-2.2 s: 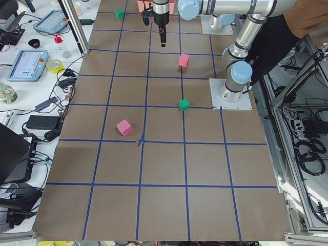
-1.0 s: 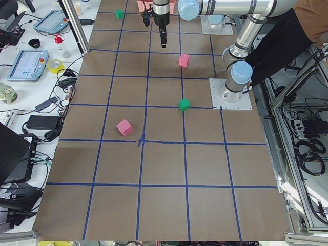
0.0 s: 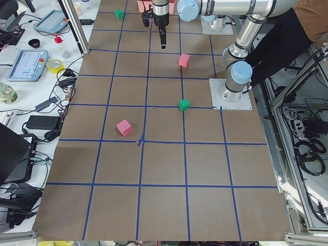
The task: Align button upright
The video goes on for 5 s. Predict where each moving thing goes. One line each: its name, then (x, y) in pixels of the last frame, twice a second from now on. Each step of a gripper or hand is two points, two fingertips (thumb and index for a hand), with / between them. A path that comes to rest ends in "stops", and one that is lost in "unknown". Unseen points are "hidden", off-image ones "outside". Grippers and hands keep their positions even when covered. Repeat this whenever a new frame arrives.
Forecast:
robot's right gripper: outside (159, 2)/outside (159, 2)/outside (158, 3)/outside (158, 5)/outside (158, 6)/(157, 1) (158, 7)/(157, 2) (157, 7)/(156, 3) (157, 6)/(156, 4) (155, 1)/outside outside

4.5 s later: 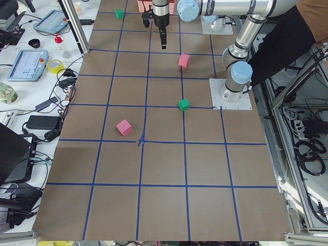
yellow-capped push button: hidden hidden (143, 10) (144, 28) (146, 45) (147, 52) (148, 52) stops
robot's right gripper: (155, 1)/outside outside (142, 12)/(142, 9) (142, 39)/(143, 35) (144, 53)/(144, 50) (145, 55)/(145, 52) (148, 56)/(147, 52) (148, 55)/(148, 51) (147, 43)/(147, 35) (150, 13)/(151, 6) outside

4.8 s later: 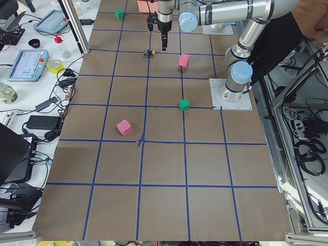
human hand: outside outside outside (269, 76)/(273, 80) (275, 142)/(278, 148) (279, 187)/(282, 193) outside outside outside outside outside
robot's left gripper: (164, 52)/(164, 42) (170, 56)/(170, 46) (176, 57)/(175, 47) (171, 55)/(171, 46) (168, 56)/(168, 47) (162, 56)/(164, 46) (157, 55)/(159, 46) (153, 56)/(154, 47) (151, 57)/(153, 48) (152, 55)/(153, 50) (152, 52)/(153, 48)

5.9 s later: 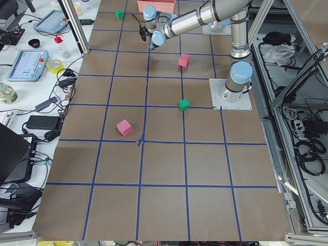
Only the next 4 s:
yellow-capped push button: (153, 46) hidden hidden hidden hidden hidden (162, 52) stops
robot's left gripper: (161, 47)/(160, 44) (162, 43)/(159, 41) (164, 45)/(160, 43) (166, 47)/(162, 46) (165, 49)/(161, 47) (164, 47)/(153, 43) (153, 45)/(142, 40) (147, 51)/(140, 40) (150, 53)/(148, 44)

